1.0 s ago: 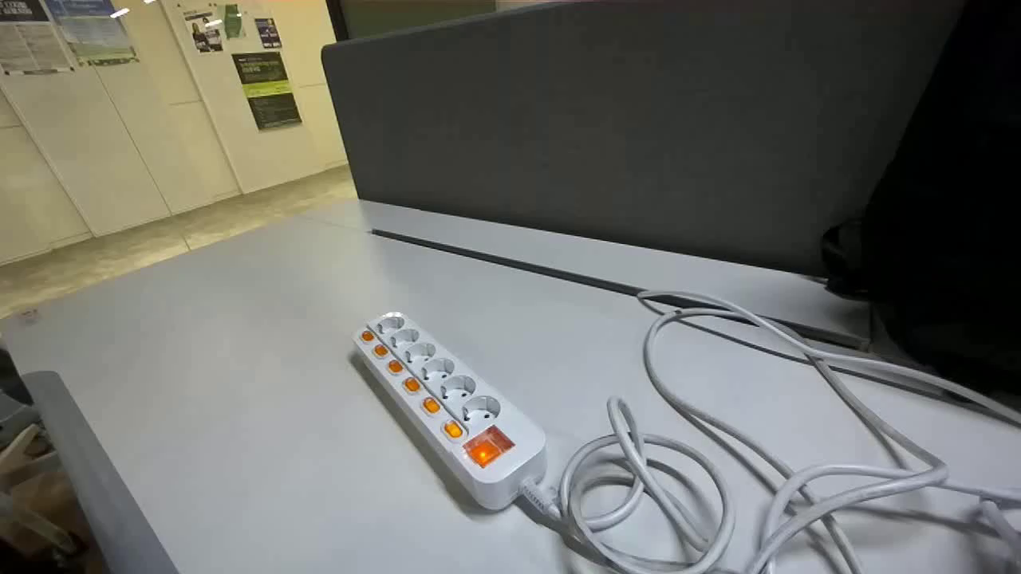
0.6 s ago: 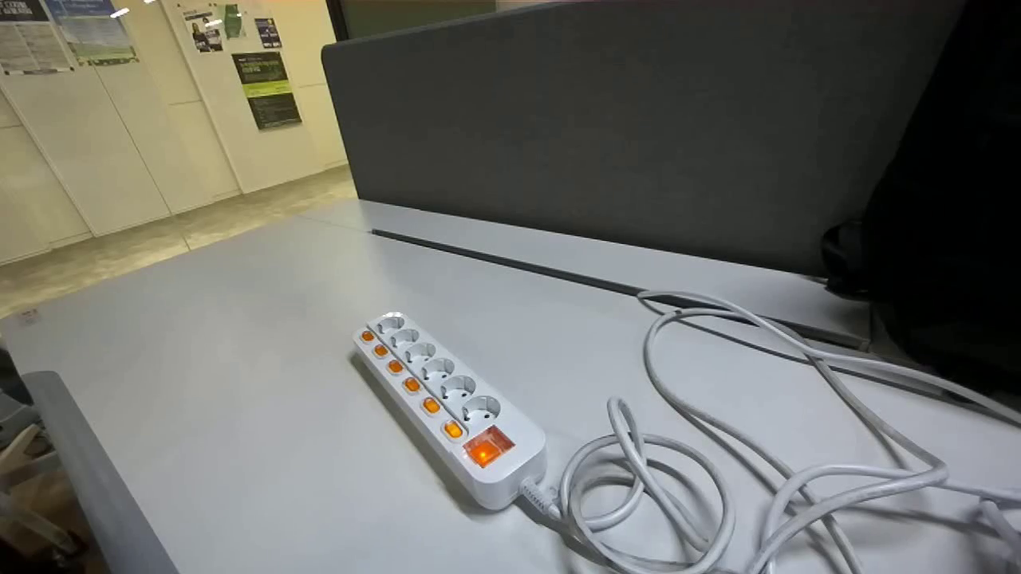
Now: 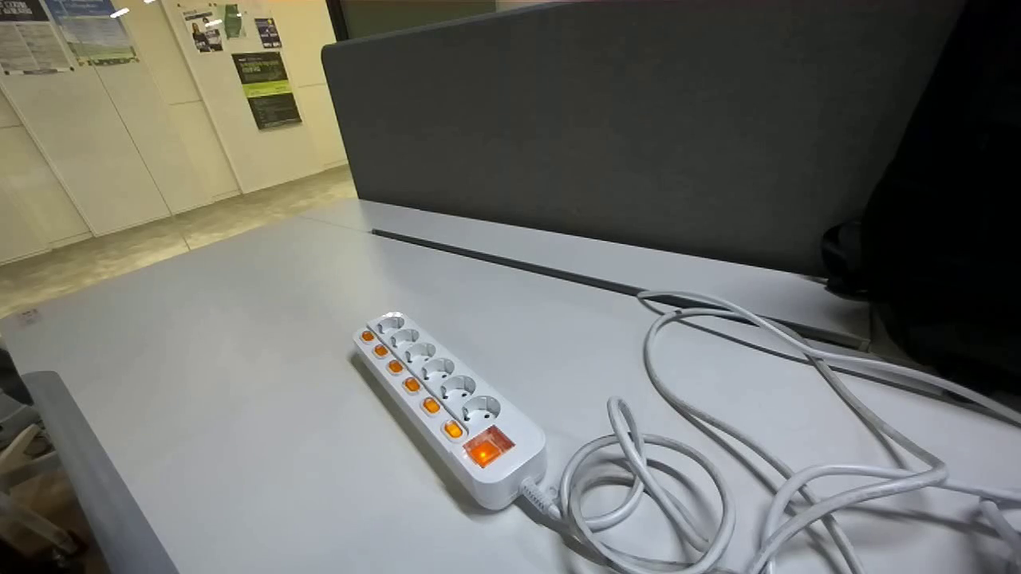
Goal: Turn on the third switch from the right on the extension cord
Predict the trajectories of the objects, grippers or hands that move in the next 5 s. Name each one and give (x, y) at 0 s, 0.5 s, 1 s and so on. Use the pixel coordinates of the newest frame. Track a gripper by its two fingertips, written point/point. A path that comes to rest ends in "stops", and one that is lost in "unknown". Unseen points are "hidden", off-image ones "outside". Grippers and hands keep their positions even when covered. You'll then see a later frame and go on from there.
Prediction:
black two-finger robot gripper: outside outside (273, 151)/(297, 131) (318, 213)/(340, 219) (347, 225)/(355, 226) (355, 242)/(363, 243) (373, 277)/(380, 277) (408, 315)/(414, 315) (417, 335)/(423, 335) (419, 352)/(425, 351) (417, 376)/(424, 374)

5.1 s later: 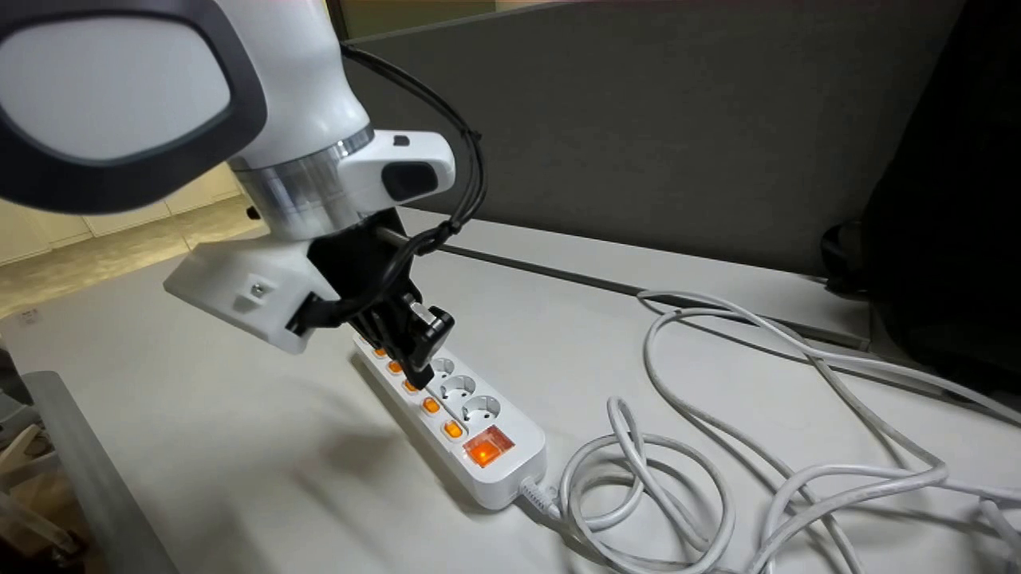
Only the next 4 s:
black two-finger robot gripper: (416, 383)/(423, 381) (415, 404)/(421, 402) (410, 416)/(416, 414) (407, 414)/(414, 412) (405, 408)/(412, 406) (404, 402)/(410, 401) (407, 402)/(414, 401) stops

